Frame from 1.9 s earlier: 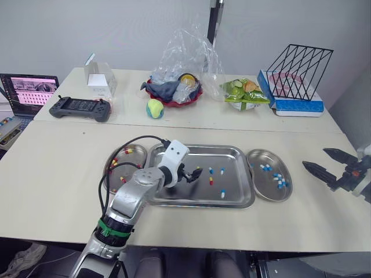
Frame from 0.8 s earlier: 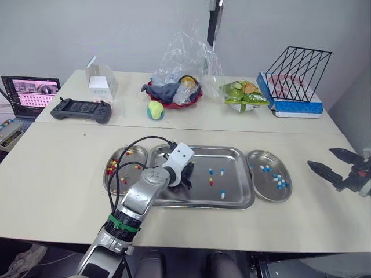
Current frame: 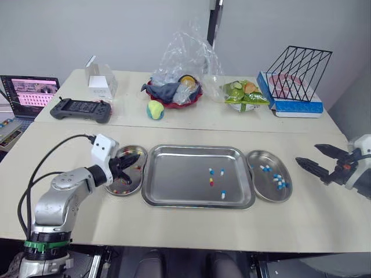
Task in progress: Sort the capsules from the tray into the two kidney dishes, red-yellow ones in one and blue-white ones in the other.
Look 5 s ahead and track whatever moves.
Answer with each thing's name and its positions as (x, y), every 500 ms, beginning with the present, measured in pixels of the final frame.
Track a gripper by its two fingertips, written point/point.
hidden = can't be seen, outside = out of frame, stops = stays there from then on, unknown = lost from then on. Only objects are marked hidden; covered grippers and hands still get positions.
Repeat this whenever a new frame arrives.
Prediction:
red-yellow capsule: (139, 155) (132, 181) (132, 183) (132, 185) (131, 185) (130, 185) (132, 185) stops
left gripper: (140, 155)/(139, 154) (140, 164)/(127, 156) (108, 164)/(92, 156) (77, 163)/(56, 155) (83, 162)/(64, 152) (99, 167)/(86, 150) (104, 171)/(92, 152) (127, 169)/(119, 147) (189, 181)/(185, 158) (207, 184)/(201, 164) (213, 185)/(205, 169)
right gripper: (296, 159)/(314, 145) (294, 158)/(312, 145) (296, 158)/(316, 146) (299, 158)/(319, 146) (293, 158)/(312, 146) (263, 172)/(273, 151) (246, 177)/(257, 156) (264, 178)/(275, 158) (283, 185)/(301, 165) (288, 186)/(308, 166) (290, 185)/(310, 166)

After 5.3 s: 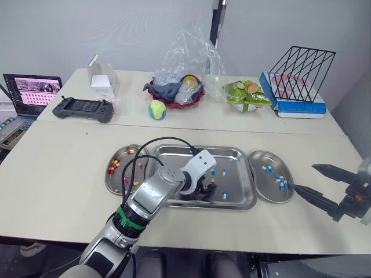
left gripper: (217, 185)/(208, 172) (213, 180)/(206, 169) (211, 177)/(206, 166) (218, 185)/(216, 165) (217, 182)/(217, 169) (217, 183)/(218, 173) (216, 185)/(217, 174) (218, 187)/(219, 175) (222, 186)/(223, 179) (224, 181)/(224, 178) (217, 168)/(216, 165)
right gripper: (291, 185)/(311, 166) (287, 184)/(307, 165) (284, 183)/(303, 164) (285, 184)/(304, 166) (286, 184)/(306, 166) (287, 184)/(307, 166) (288, 184)/(309, 166) (289, 182)/(309, 164) (289, 182)/(310, 164) (289, 180)/(310, 162) (287, 178)/(308, 159)

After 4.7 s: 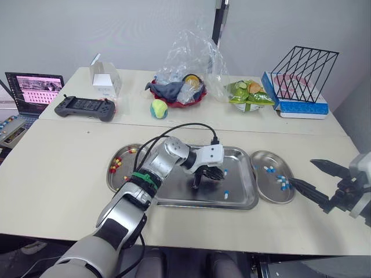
left gripper: (224, 178)/(224, 175) (212, 162)/(211, 159) (154, 151)/(153, 148) (132, 155)/(125, 147) (109, 159)/(97, 146) (92, 161)/(76, 145) (94, 162)/(78, 145) (104, 167)/(91, 147) (106, 171)/(93, 151) (101, 175)/(86, 154) (100, 181)/(85, 160)
right gripper: (288, 179)/(310, 160) (286, 177)/(307, 158) (281, 171)/(300, 153) (290, 168)/(309, 152) (298, 165)/(317, 150) (303, 163)/(322, 149) (300, 164)/(318, 149) (268, 166)/(283, 147) (233, 170)/(246, 151) (208, 175)/(220, 159) (201, 175)/(209, 167)

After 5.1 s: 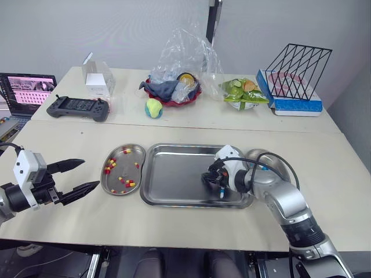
left gripper: (100, 182)/(85, 161) (99, 182)/(84, 160) (103, 178)/(89, 158) (96, 176)/(83, 158) (91, 176)/(78, 159) (79, 173)/(62, 158) (79, 171)/(61, 156) (90, 172)/(74, 155) (94, 173)/(78, 155) (98, 174)/(82, 156) (100, 174)/(83, 156)
right gripper: (202, 175)/(209, 168) (205, 174)/(208, 171) (247, 149)/(249, 147) (272, 162)/(274, 160) (284, 154)/(298, 145) (308, 153)/(329, 144) (305, 153)/(326, 143) (254, 156)/(263, 135) (241, 174)/(243, 152) (227, 192)/(222, 169) (223, 200)/(216, 178)

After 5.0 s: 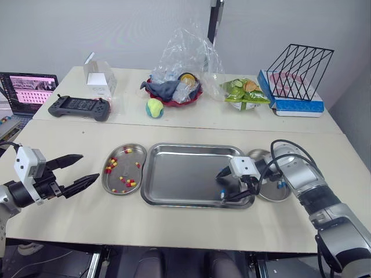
blue-white capsule: (223, 194) (217, 189) (236, 163) (253, 160) (265, 168) (277, 176) (278, 176) hidden (279, 177) (279, 177) hidden
left gripper: (100, 174)/(83, 156) (100, 174)/(83, 156) (102, 170)/(86, 152) (98, 169)/(83, 152) (93, 169)/(76, 154) (87, 169)/(69, 155) (87, 166)/(69, 153) (92, 162)/(75, 147) (97, 160)/(80, 142) stops
right gripper: (223, 201)/(216, 178) (217, 191)/(215, 184) (236, 165)/(236, 161) (259, 158)/(264, 152) (281, 160)/(293, 151) (302, 163)/(321, 151) (286, 162)/(302, 147) (241, 168)/(255, 151) (207, 173)/(219, 164) (210, 174)/(216, 171) (215, 167)/(217, 164)

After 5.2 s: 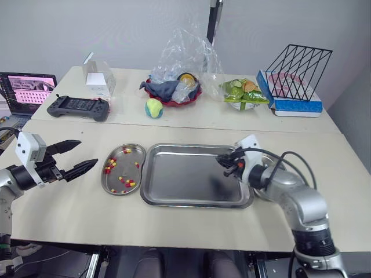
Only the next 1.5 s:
left gripper: (99, 159)/(82, 142) (99, 159)/(82, 142) (91, 161)/(72, 147) (86, 162)/(66, 151)
right gripper: (216, 159)/(218, 156) (260, 159)/(262, 156) (289, 151)/(302, 144) (307, 147)/(326, 137)

